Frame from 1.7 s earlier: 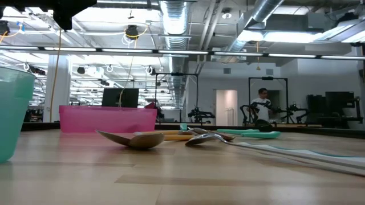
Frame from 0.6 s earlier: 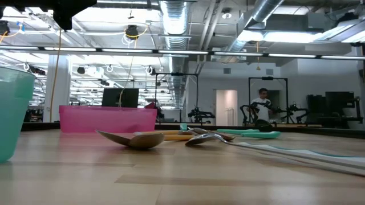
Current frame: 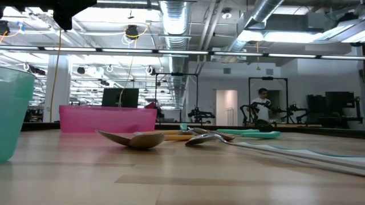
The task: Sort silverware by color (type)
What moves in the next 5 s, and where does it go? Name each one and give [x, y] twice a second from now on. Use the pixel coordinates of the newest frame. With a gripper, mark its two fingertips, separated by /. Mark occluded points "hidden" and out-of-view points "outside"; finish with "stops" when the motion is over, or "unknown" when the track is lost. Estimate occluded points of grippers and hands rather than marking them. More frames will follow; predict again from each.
teal-handled spoon: [242, 136] [242, 136] [242, 136] [242, 136] [242, 136] [242, 136] [242, 136] [246, 136] [251, 136] [254, 136] [254, 136]
robot's left gripper: outside outside [96, 0]/outside [96, 4]/outside [96, 5]/outside [97, 10]/outside stops
robot's right gripper: outside outside [329, 26]/[311, 34] [246, 66]/[239, 67] [254, 121]/[247, 120] [239, 105]/[234, 104] [255, 124]/[245, 122] [270, 131]/[258, 128] [280, 143]/[268, 140] [279, 143]/[272, 141] [277, 143]/[273, 141]

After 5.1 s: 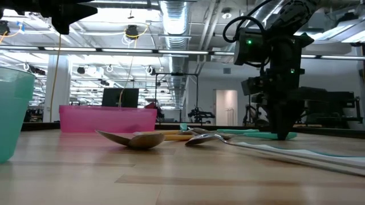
teal-handled spoon: [254, 136] [228, 114] [192, 77] [179, 50] [165, 23] [141, 2] [75, 6] hidden hidden hidden hidden
robot's right gripper: [277, 142]/[273, 140] [252, 122]/[248, 121] [215, 96]/[212, 96] [179, 65]/[178, 66] [155, 13]/[155, 16] outside outside outside outside outside outside

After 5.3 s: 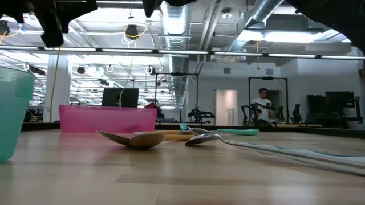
robot's left gripper: [97, 6]/outside [97, 9]/outside [97, 8]/outside [97, 10]/outside [97, 10]/outside [97, 10]/outside [97, 10]/outside [97, 11]/outside stops

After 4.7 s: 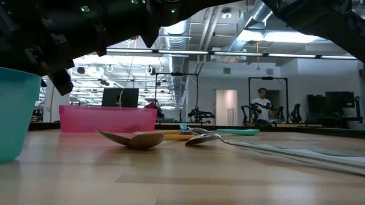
grey-handled spoon: [144, 139] [144, 139] [144, 139] [144, 139] [144, 139] [144, 139] [151, 139] [163, 138] [170, 138] [170, 138] [164, 138]
orange-handled spoon: [146, 138] [146, 138] [146, 138] [146, 138] [146, 138] [146, 138] [150, 138] [156, 138] stops
robot's left gripper: [97, 13]/[96, 1] [97, 13]/[96, 1] [97, 13]/[96, 1] [97, 16]/[96, 4] [95, 32]/[95, 22] [95, 36]/[95, 26] [94, 38]/[94, 29] stops
robot's right gripper: outside outside outside [97, 52]/[105, 58] [172, 91]/[174, 90] [143, 84]/[138, 82] [155, 134]/[144, 130] [150, 126]/[143, 123] [155, 114]/[158, 113] [152, 115]/[157, 115] [155, 136]/[164, 134]

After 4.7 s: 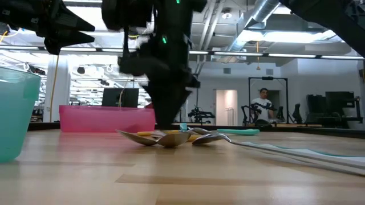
grey-handled spoon: [170, 138] [159, 137] [148, 137] [142, 137] [142, 137] [137, 134] [131, 132] [126, 126] [129, 110] [138, 85] [155, 60]
orange-handled spoon: [159, 138] [154, 137] [150, 136] [147, 136] [147, 136] [146, 136] stops
robot's right gripper: [164, 131]/[169, 129] [153, 136]/[166, 134] [132, 128]/[146, 128] [127, 126]/[143, 126] [130, 135]/[146, 134] [134, 138]/[141, 137] [135, 146]/[138, 146] [125, 127]/[127, 127] [132, 112]/[134, 112] [140, 88]/[142, 88] [161, 61]/[162, 61]

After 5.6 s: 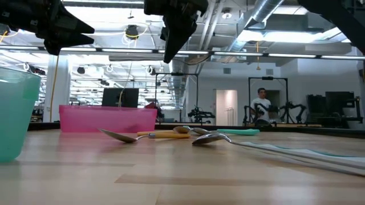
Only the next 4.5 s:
grey-handled spoon: [160, 59] [166, 68] [173, 78] [189, 73] [207, 65] [233, 52] [289, 25] [328, 11] hidden hidden
robot's right gripper: [167, 61]/[167, 61] [177, 75]/[176, 76] [184, 85]/[183, 86] [190, 82]/[189, 83] [210, 76]/[208, 77] [251, 58]/[247, 60] [348, 37]/[340, 41] outside outside outside

